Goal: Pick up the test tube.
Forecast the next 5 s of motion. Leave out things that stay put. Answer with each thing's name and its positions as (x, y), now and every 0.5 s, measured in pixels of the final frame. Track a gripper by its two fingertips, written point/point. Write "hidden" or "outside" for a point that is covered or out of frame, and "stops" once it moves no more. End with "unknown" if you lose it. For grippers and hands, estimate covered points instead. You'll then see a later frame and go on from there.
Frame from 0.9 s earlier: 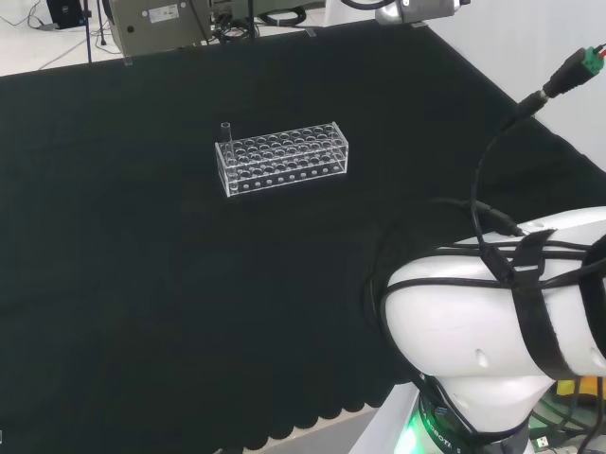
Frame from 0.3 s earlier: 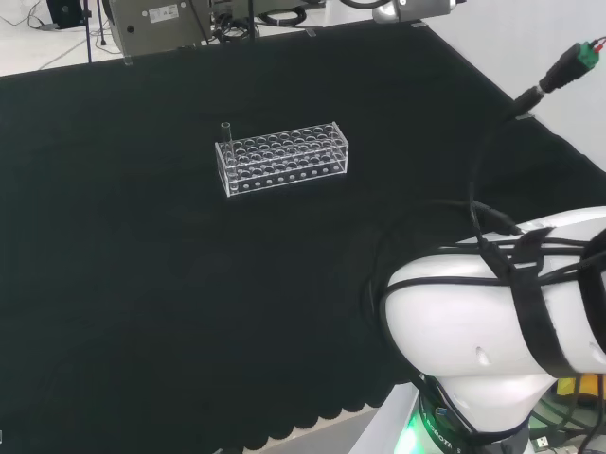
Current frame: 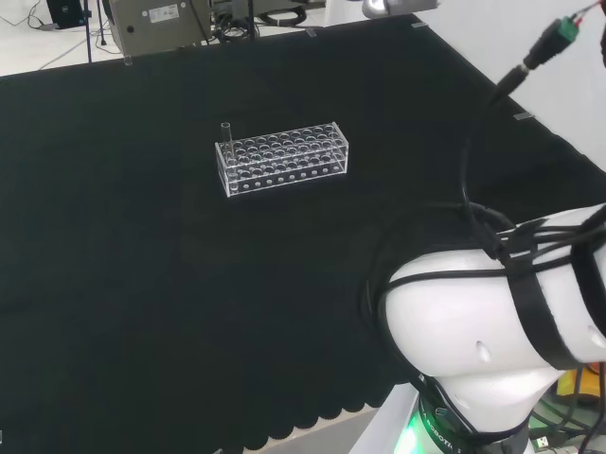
robot gripper: outside outside outside (241, 13)/(237, 0) (227, 37)/(224, 14) (230, 59)/(226, 33) (230, 85)/(227, 58) (232, 106)/(228, 78) (227, 129)/(224, 100) (223, 140)/(221, 110) (222, 147)/(219, 118)

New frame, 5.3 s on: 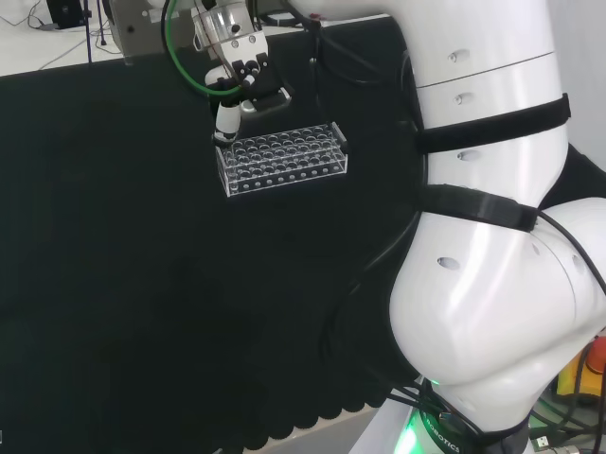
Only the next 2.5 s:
clear test tube: (229, 149) (228, 147) (228, 145) (228, 142) (229, 138) (227, 131)
robot gripper: (223, 148)/(220, 120) (222, 143)/(220, 123) (220, 139)/(220, 126) (220, 136)/(220, 128) (222, 131)/(222, 124) (219, 122)/(219, 114)

